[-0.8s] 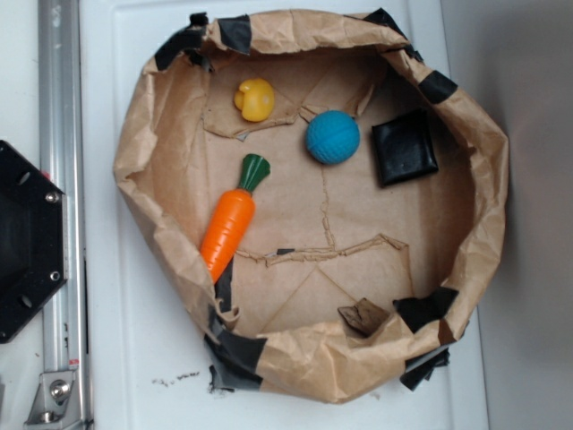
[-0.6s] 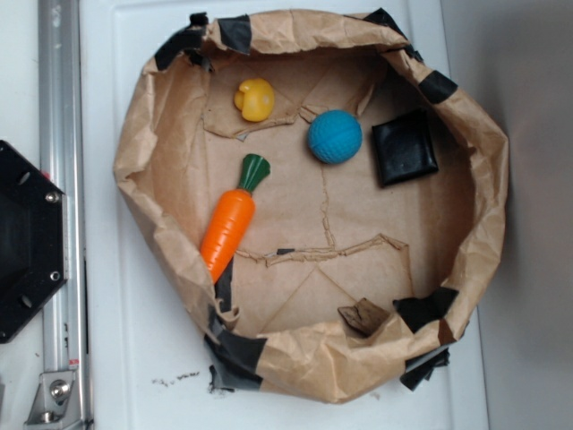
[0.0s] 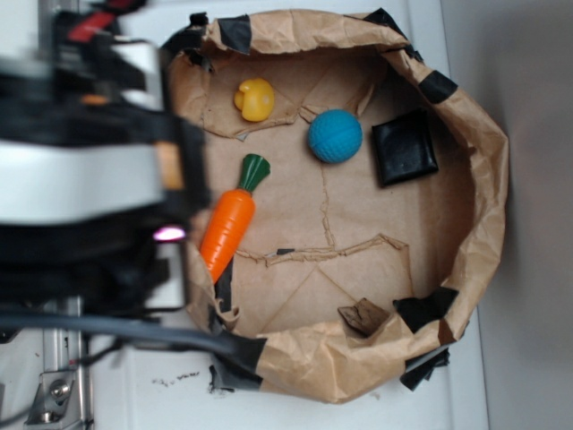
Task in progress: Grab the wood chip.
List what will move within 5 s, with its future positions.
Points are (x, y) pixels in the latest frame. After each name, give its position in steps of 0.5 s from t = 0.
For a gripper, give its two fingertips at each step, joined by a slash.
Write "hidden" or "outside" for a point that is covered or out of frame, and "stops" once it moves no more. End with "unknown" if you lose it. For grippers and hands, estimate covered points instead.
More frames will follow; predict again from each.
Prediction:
orange toy carrot: (232, 219) (232, 219) (232, 219) (232, 219) (226, 215) hidden (219, 197) (219, 197) (221, 198) (217, 201) (212, 202)
black robot gripper: (139, 112)/(152, 251) (234, 143)/(222, 234) (314, 164)/(288, 227) (357, 189)/(331, 251) (347, 273)/(313, 331) (360, 266)/(339, 324) (372, 279)/(351, 331) (375, 296)/(357, 333) (379, 302)/(365, 329) (366, 249)/(355, 275) (351, 195)/(340, 222)

